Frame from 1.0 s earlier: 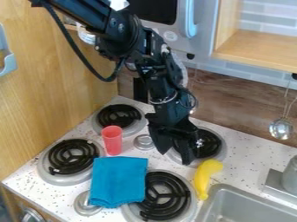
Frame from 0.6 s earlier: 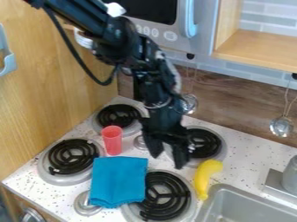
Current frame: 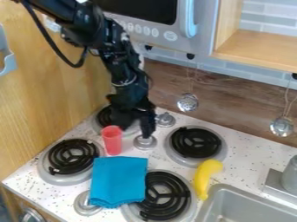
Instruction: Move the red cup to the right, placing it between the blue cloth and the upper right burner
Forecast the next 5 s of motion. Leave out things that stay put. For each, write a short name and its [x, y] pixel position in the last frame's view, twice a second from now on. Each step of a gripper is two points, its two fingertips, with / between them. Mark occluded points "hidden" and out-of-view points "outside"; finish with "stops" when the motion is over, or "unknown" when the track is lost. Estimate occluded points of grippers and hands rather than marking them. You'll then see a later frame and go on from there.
red cup: [112, 140] [112, 140] [112, 140] [113, 139] [114, 134] [121, 131] [151, 131] [155, 132] [152, 139] [154, 147] [156, 149]
black robot gripper: [123, 130]/[146, 138] [113, 122]/[134, 129] [107, 127]/[129, 134] [110, 135]/[124, 140] [115, 131]/[123, 135] [124, 128]/[128, 130] [155, 129]/[158, 132] [159, 131]/[162, 133] [155, 138]/[159, 140] [154, 144]/[160, 148] [148, 132]/[164, 141]

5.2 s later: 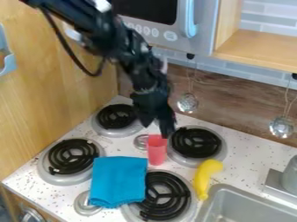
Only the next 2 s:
black robot gripper: [146, 127]/[166, 138] [127, 112]/[149, 122] [116, 103]/[139, 112] stops

